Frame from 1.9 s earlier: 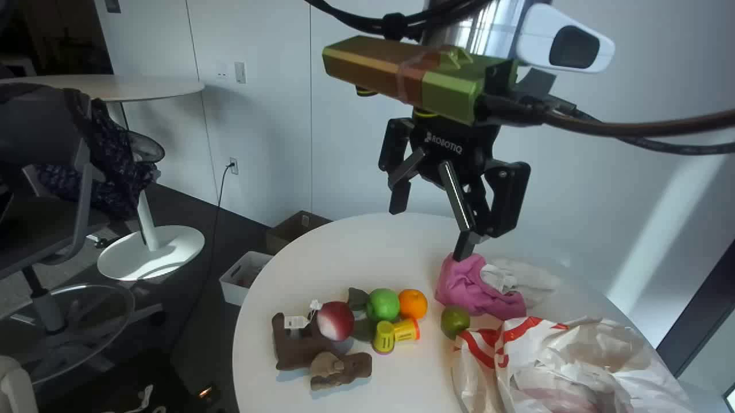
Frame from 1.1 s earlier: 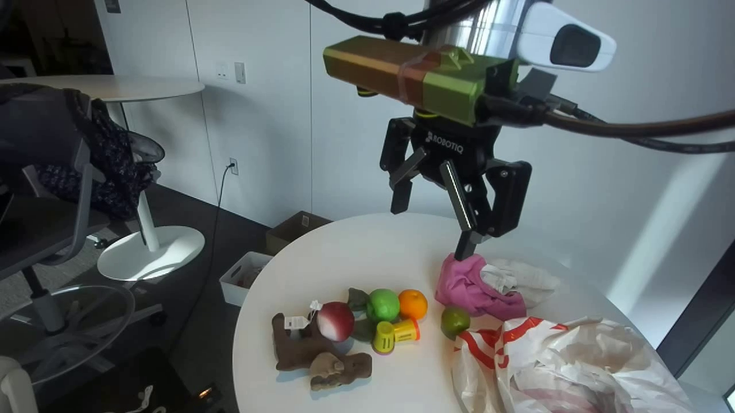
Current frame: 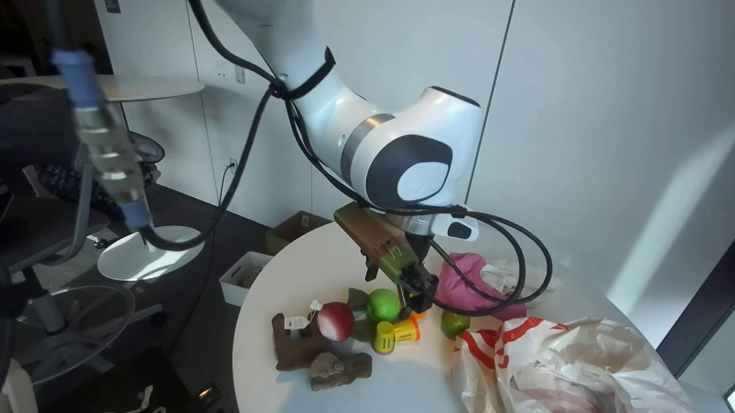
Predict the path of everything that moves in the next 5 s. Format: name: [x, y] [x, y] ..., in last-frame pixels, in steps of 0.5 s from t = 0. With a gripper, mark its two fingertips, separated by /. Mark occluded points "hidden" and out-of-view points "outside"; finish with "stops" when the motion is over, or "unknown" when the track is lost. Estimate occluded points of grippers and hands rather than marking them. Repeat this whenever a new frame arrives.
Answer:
bright green toy apple: [382, 305] [382, 305] [382, 305] [381, 303] [382, 303] [419, 279] hidden hidden hidden hidden hidden
gripper: [404, 317]/[372, 282] [389, 303]/[363, 273] [381, 308]/[359, 281] [388, 314]/[365, 290] [391, 315]/[371, 295] [433, 290]/[411, 269] [570, 327]/[535, 292] outside/[594, 372] outside/[596, 399] outside/[581, 399] [549, 374]/[518, 331]

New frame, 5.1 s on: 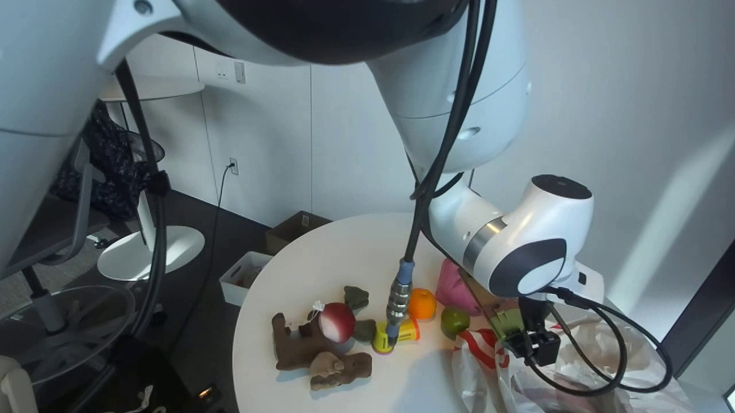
dark green lime: [455, 322] [455, 322] [455, 322] [455, 322] [458, 323] [462, 323] [465, 322] [485, 301] [553, 327] [595, 380] [588, 400]
gripper: [532, 364]/[504, 323] [454, 335]/[427, 307] [465, 338]/[428, 320] [473, 323]/[432, 318] [470, 322]/[431, 320] [481, 323]/[443, 322] [481, 325]/[452, 324] [488, 301]/[460, 301] [585, 322]/[543, 320] [628, 412]/[576, 395] outside/[569, 399]

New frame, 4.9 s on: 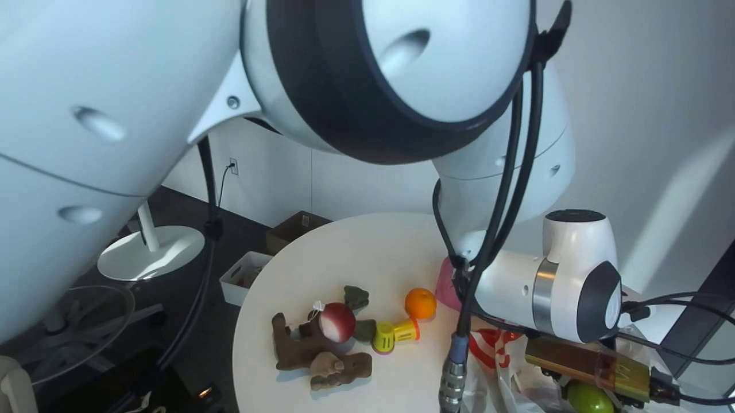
orange fruit: [420, 304] [420, 304] [420, 304] [420, 303] [419, 302] [417, 300] [416, 296] [415, 293] [413, 290] [422, 289] [489, 294]
gripper: outside/[569, 398] outside/[561, 395] [548, 334]/[500, 315] [439, 305]/[406, 287] [420, 319]/[389, 302] [422, 318]/[394, 305] [422, 312]/[400, 305] [429, 308]/[397, 299] [427, 298]/[396, 291] [425, 296]/[400, 291] [492, 294]/[462, 286]

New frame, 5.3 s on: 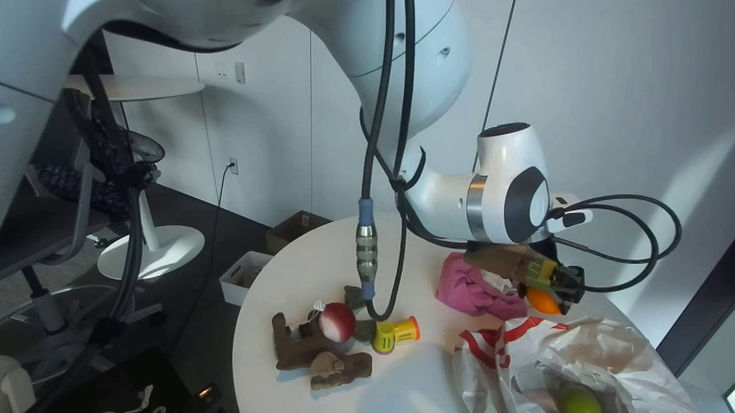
dark green lime: [580, 402] [578, 402] [577, 402] [570, 399] [550, 385] [533, 369] stops
orange fruit: [546, 297] [595, 375] [614, 403] hidden [591, 407] [568, 397] stops
gripper: [562, 310]/[524, 296] outside/[593, 384] outside/[597, 401] outside/[600, 411] [627, 395]/[574, 359] [515, 350]/[476, 320] [458, 346]/[430, 317] [436, 342]/[413, 314] [426, 328]/[406, 302] [419, 336]/[400, 310] [413, 347]/[395, 322]

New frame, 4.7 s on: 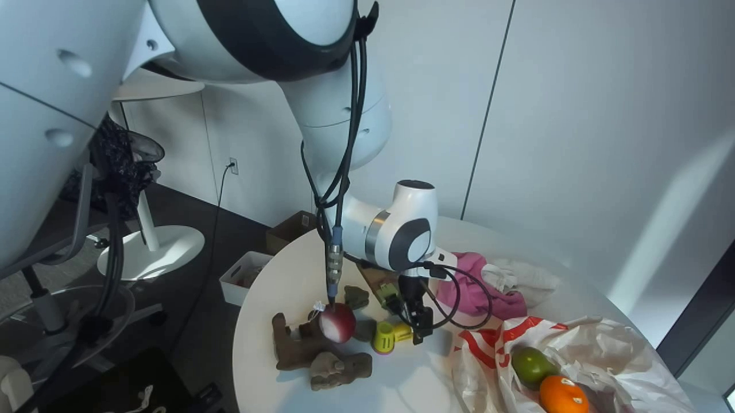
yellow tub with orange lid: [405, 330] [406, 329] [428, 310] [515, 298] [582, 371] hidden [598, 412] stops
gripper: [417, 342]/[398, 315] [411, 347]/[397, 327] [426, 327]/[416, 315] [523, 295]/[508, 283] [609, 380]/[587, 359] outside outside/[584, 378] [498, 338]/[467, 307] [405, 341]/[379, 309] [380, 357]/[355, 326] [391, 349]/[366, 320]

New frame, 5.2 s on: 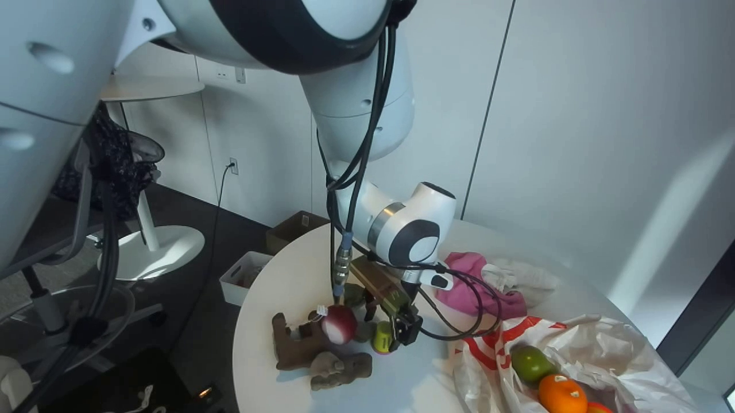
yellow tub with pink lid: [384, 337] [384, 336] [444, 313] [554, 334] hidden hidden hidden hidden hidden hidden hidden
gripper: [392, 350]/[368, 322] [387, 345]/[375, 331] [439, 323]/[425, 311] [569, 337]/[548, 320] [594, 394]/[572, 374] outside/[578, 396] [558, 372]/[518, 335] [431, 324]/[402, 291] [365, 344]/[332, 316] [348, 331]/[312, 314] [352, 341]/[318, 328]

